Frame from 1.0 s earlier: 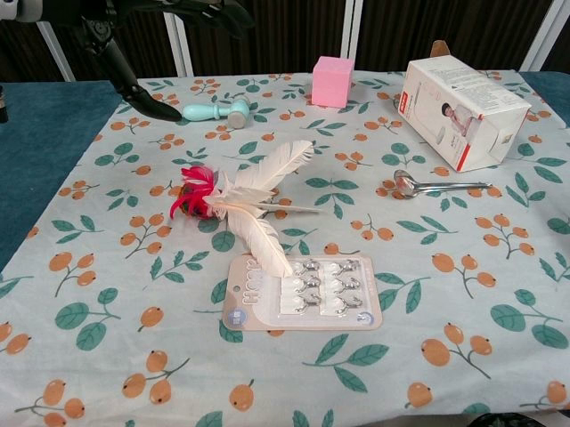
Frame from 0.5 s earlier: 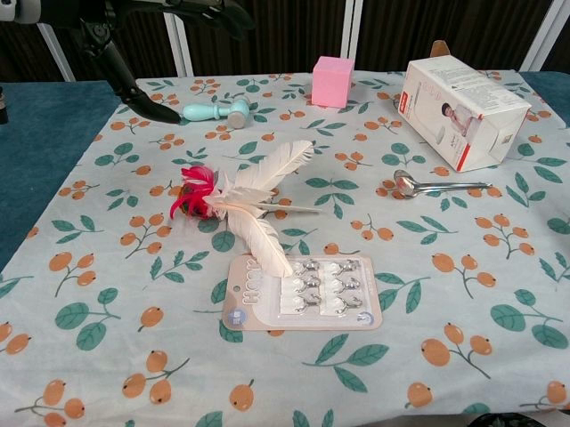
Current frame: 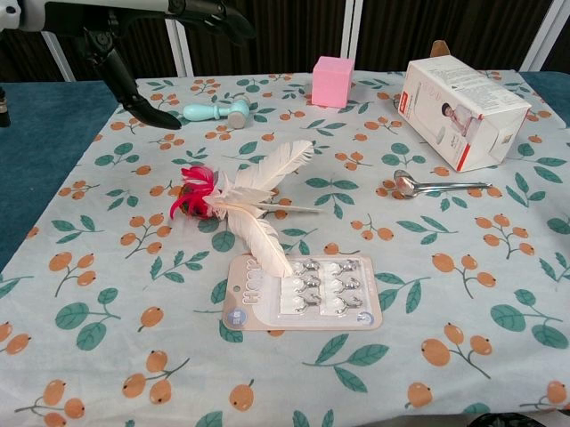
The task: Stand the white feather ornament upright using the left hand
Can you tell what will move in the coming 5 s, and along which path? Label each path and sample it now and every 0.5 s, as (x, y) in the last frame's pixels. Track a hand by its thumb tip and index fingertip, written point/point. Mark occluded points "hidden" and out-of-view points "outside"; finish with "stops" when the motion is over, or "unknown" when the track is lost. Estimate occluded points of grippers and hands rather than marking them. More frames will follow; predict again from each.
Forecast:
white feather shuttlecock: (242, 199) (242, 199) (242, 199) (242, 199) (242, 199) (242, 199) (243, 198) (240, 195) (223, 183) (191, 176) (157, 176)
left robot hand: (180, 125)/(243, 44) (164, 185)/(232, 122) (202, 201)/(245, 159) (243, 197)/(263, 171) (252, 195)/(260, 180) (255, 206)/(263, 188) (260, 194)/(262, 187) (254, 187)/(253, 178) (222, 156)/(221, 145) (160, 132)/(158, 122) (105, 133)/(109, 110)

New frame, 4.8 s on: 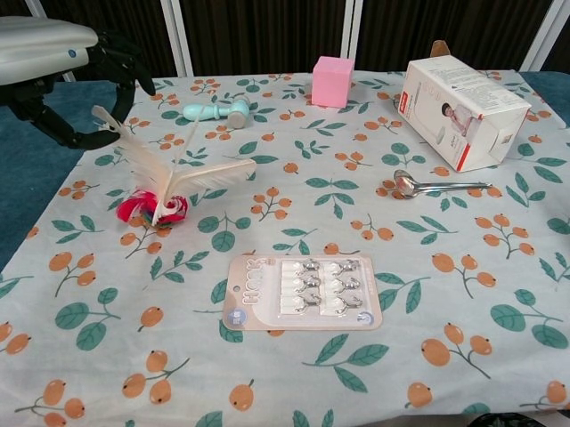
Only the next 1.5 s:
white feather shuttlecock: (164, 180) (147, 170) (134, 163) (134, 163)
left robot hand: (118, 135)/(113, 126) (85, 129)/(102, 85) (59, 124)/(94, 52) outside

